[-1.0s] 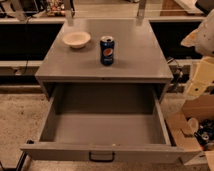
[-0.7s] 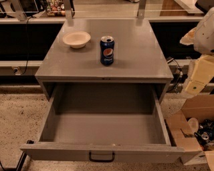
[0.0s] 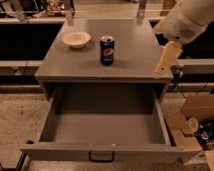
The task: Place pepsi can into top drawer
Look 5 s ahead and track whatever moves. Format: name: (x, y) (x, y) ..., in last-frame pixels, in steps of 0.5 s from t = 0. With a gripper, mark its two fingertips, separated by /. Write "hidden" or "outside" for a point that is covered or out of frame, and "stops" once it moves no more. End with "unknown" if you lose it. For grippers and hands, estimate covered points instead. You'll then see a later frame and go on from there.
blue pepsi can: (107, 51) (107, 51) (107, 51) (107, 51) (107, 51) (107, 51) (106, 50) (102, 62) (99, 74) (101, 81) (98, 88)
robot gripper: (157, 75)/(154, 30) (139, 65)/(141, 26) (121, 59)/(128, 24) (108, 57)/(117, 26) (102, 57)/(111, 33) (100, 56)/(106, 39) (99, 54)/(104, 41) (96, 68)/(100, 51) (93, 82)/(96, 61) (95, 90)/(98, 68) (91, 97)/(94, 75)

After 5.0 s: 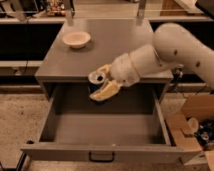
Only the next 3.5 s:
blue pepsi can: (98, 88) (105, 106) (107, 110) (108, 111) (109, 114) (109, 116) stops
robot gripper: (91, 97)/(94, 75) (98, 114)/(102, 94) (100, 117)/(104, 100) (101, 117)/(105, 101) (102, 120)/(105, 105) (102, 122)/(106, 107) stops

